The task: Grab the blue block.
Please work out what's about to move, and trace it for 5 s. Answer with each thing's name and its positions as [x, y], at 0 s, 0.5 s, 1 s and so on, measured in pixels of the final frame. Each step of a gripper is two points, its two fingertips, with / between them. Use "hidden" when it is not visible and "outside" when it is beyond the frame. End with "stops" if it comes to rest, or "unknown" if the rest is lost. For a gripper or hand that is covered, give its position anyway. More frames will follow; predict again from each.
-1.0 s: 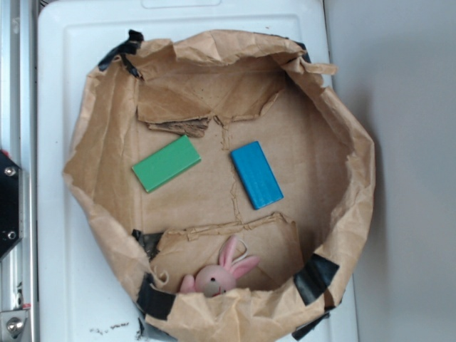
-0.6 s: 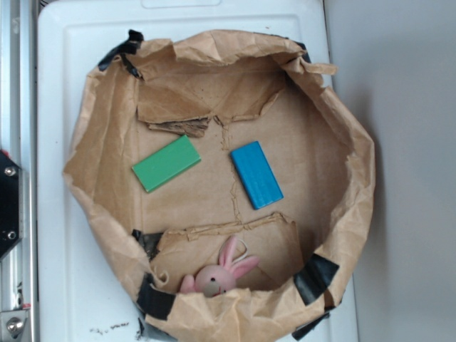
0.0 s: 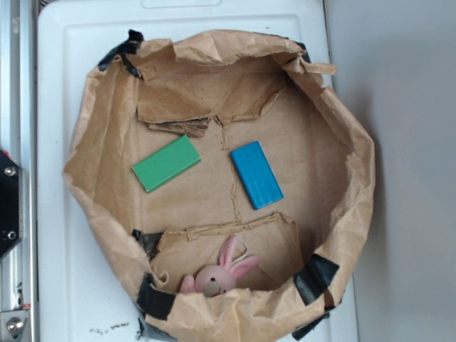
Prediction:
black robot gripper: outside outside [187, 314]/[121, 239] [251, 255]/[187, 175] [256, 237]/[198, 162] [264, 199]/[216, 138] [256, 199]/[212, 143] [261, 208]/[231, 144] [249, 211]/[257, 138] [229, 208]/[259, 139] [227, 208]/[272, 150]

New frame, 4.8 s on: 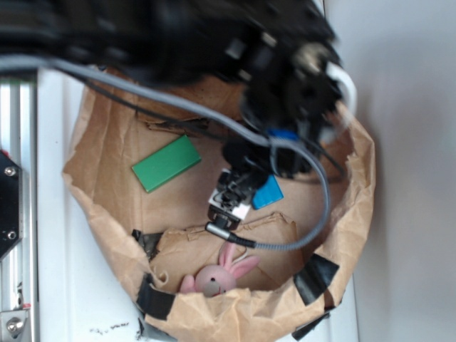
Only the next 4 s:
blue block: [256, 175] [256, 175] [256, 175] [257, 175] [259, 175] [262, 175] [256, 169] [237, 159] [219, 150]
black robot gripper: [227, 214]/[267, 151] [228, 200]/[279, 148] [228, 194]/[285, 147] [229, 198]/[282, 152] [239, 207]/[287, 161] [252, 209]/[285, 169] [252, 201]/[274, 165] [235, 193]/[257, 149] [224, 189]/[244, 137]

